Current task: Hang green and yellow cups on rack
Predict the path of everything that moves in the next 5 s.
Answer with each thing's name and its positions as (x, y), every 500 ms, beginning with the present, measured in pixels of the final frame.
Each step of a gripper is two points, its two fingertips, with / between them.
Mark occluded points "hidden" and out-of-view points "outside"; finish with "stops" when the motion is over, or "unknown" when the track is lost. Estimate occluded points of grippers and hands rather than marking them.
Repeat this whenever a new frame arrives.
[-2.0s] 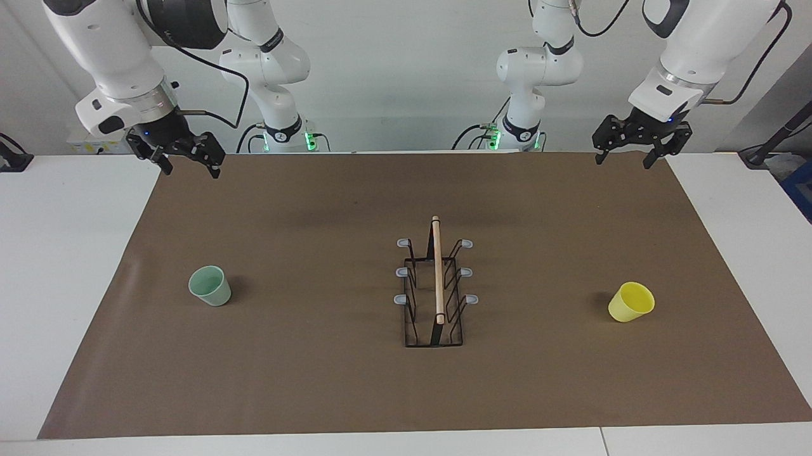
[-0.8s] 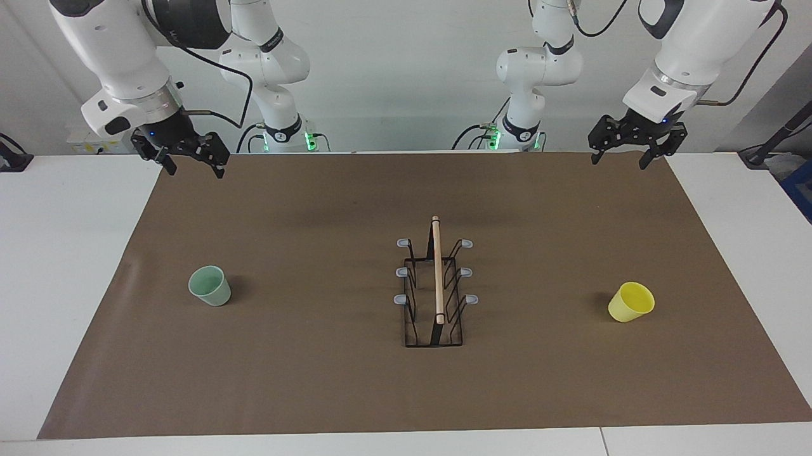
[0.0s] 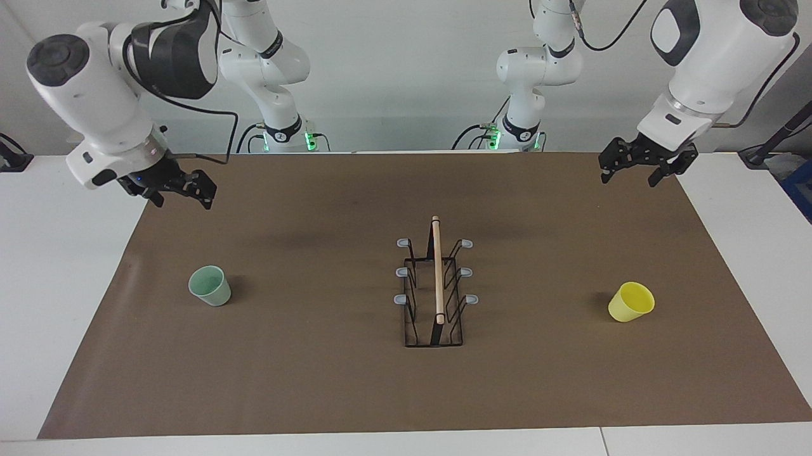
green cup: (209, 285) (209, 285) hidden (209, 285) (209, 285) (209, 285) (209, 285) (208, 285) (209, 285) (228, 282) (241, 279)
yellow cup: (631, 301) (631, 301) (631, 301) (631, 301) (631, 301) (628, 300) (621, 298) (618, 298) (626, 288) (611, 259) (578, 229)
robot's left gripper: (609, 183)/(653, 185) (648, 245)/(686, 237) (666, 297)/(688, 274) (678, 329)/(668, 295) (655, 327)/(635, 295) (639, 319)/(616, 288) (626, 315)/(607, 291) (620, 318)/(603, 297) (644, 309)/(626, 287) (637, 278)/(629, 257) (588, 247)/(594, 229)
robot's right gripper: (162, 206)/(207, 209) (172, 278)/(215, 275) (199, 308)/(238, 291) (217, 312)/(240, 282) (229, 312)/(239, 279) (223, 313)/(230, 279) (213, 310)/(222, 277) (203, 305)/(211, 280) (200, 302)/(209, 280) (213, 291)/(230, 271) (231, 291)/(253, 273)

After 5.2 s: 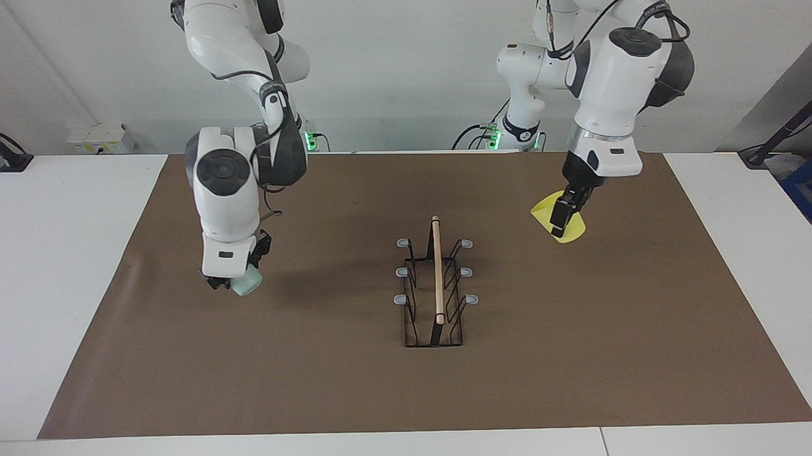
green cup: (245, 277) (270, 281) (297, 273) (326, 247) (362, 232) (387, 231) (398, 235) (400, 242) (401, 247) (400, 251) (407, 253)
yellow cup: (560, 218) (519, 224) (506, 225) (490, 229) (486, 235) (485, 239) (482, 245) (474, 245) (465, 246) (459, 256) (459, 255)
robot's left gripper: (560, 235)/(573, 220) (514, 236)/(533, 226) (500, 237)/(522, 229) (489, 241)/(511, 232) (482, 246)/(503, 235) (484, 251)/(504, 240) (482, 263)/(500, 250) (473, 259)/(492, 247) (462, 252)/(484, 239) (468, 242)/(495, 225) (508, 256)/(541, 239)
robot's right gripper: (227, 285)/(252, 268) (258, 290)/(285, 272) (290, 286)/(315, 265) (314, 264)/(333, 236) (359, 249)/(375, 220) (386, 247)/(401, 220) (394, 247)/(407, 220) (400, 256)/(412, 230) (400, 262)/(411, 237) (391, 265)/(408, 231) (342, 265)/(364, 233)

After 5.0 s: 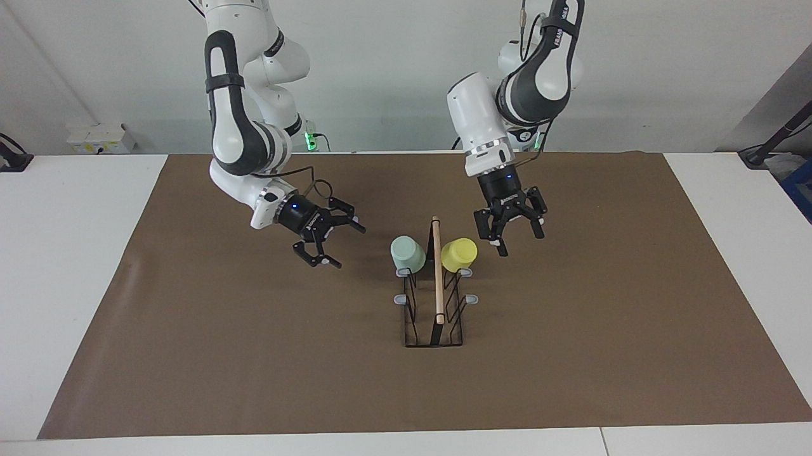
robot's left gripper: (508, 255)/(541, 239) (554, 268)/(591, 253) (590, 265)/(630, 254) (610, 245)/(651, 238) (629, 222)/(669, 220) (624, 195)/(666, 196) (602, 169)/(646, 173) (595, 158)/(639, 164) (596, 155)/(640, 160) stops
robot's right gripper: (343, 265)/(365, 233) (257, 279)/(279, 250) (198, 283)/(219, 255) (187, 284)/(214, 257) (193, 264)/(236, 247) (167, 199)/(214, 198) (157, 161)/(202, 162) (163, 161)/(208, 161) (171, 158)/(216, 160) stops

